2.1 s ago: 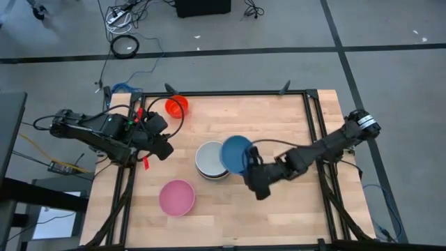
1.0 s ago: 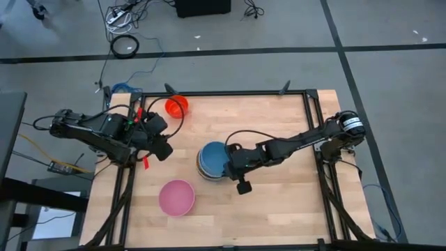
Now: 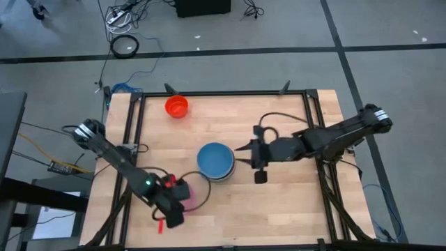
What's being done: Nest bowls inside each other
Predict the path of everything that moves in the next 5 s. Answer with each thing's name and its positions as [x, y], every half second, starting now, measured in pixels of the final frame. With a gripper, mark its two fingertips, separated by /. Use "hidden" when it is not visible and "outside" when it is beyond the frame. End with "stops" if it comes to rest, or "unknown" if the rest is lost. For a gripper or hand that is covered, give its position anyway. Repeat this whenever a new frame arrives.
large pink bowl: [177, 197] [177, 197] [177, 197] [178, 194] [177, 178] [194, 154] [208, 145] [212, 149] [213, 154] [215, 159] [215, 161]
robot's left gripper: [181, 201]/[183, 208] [185, 210]/[187, 217] [185, 210]/[187, 217] [185, 209]/[186, 210] [183, 198]/[184, 198] [201, 172]/[201, 173] [209, 163]/[209, 163] [212, 166]/[212, 167] [216, 169]/[216, 172] [214, 174]/[214, 178] [209, 159]/[209, 163]

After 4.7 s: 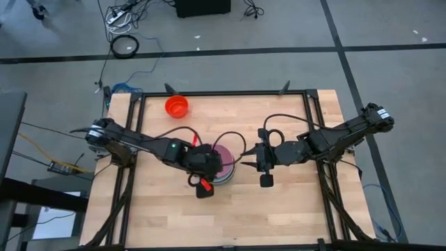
robot's left gripper: [217, 173]/[217, 177] [195, 139]/[196, 142] [184, 114]/[185, 118] [176, 100]/[178, 103] [176, 98]/[177, 102] [174, 96]/[176, 99] [176, 109]/[177, 111] [178, 110]/[179, 112] [177, 115]/[178, 117] stops
robot's right gripper: [242, 162]/[241, 156] [242, 163]/[242, 156] [242, 161]/[241, 155] [242, 161]/[241, 155] [242, 158]/[242, 152] [242, 157]/[242, 151] [241, 156]/[242, 150] [240, 151]/[241, 145] [240, 151]/[241, 145] [240, 148]/[240, 143] [238, 145]/[239, 140]

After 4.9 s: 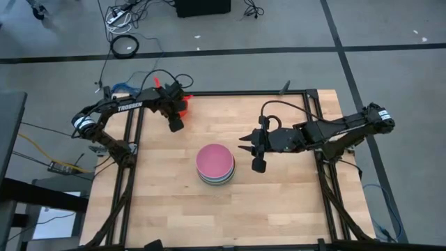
robot's left gripper: [178, 116]/[179, 118] [180, 106]/[181, 110] [178, 109]/[180, 113] [178, 110]/[180, 114] [178, 109]/[180, 113] [180, 112]/[180, 113] stops

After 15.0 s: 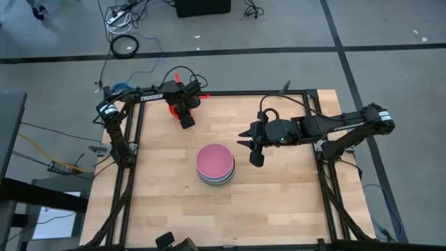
small orange bowl: [180, 107] [180, 107] [180, 107] [180, 107] [180, 107] [180, 108] [180, 109] [179, 109] [185, 104] [195, 101] [205, 126]
robot's left gripper: [184, 115]/[185, 117] [184, 115]/[184, 116] [186, 112]/[186, 113] [184, 113]/[185, 114] [184, 114]/[185, 116] [185, 115]/[185, 115] [184, 116]/[184, 117] [185, 117]/[185, 117] [183, 115]/[183, 115] [190, 109]/[190, 109] [204, 139]/[204, 139]
robot's right gripper: [238, 142]/[239, 136] [238, 142]/[239, 136] [238, 142]/[239, 136] [238, 142]/[239, 137] [238, 142]/[239, 137] [238, 142]/[239, 137] [238, 142]/[239, 137] [238, 142]/[239, 137] [238, 142]/[239, 137] [239, 141]/[240, 135] [244, 135]/[247, 131]

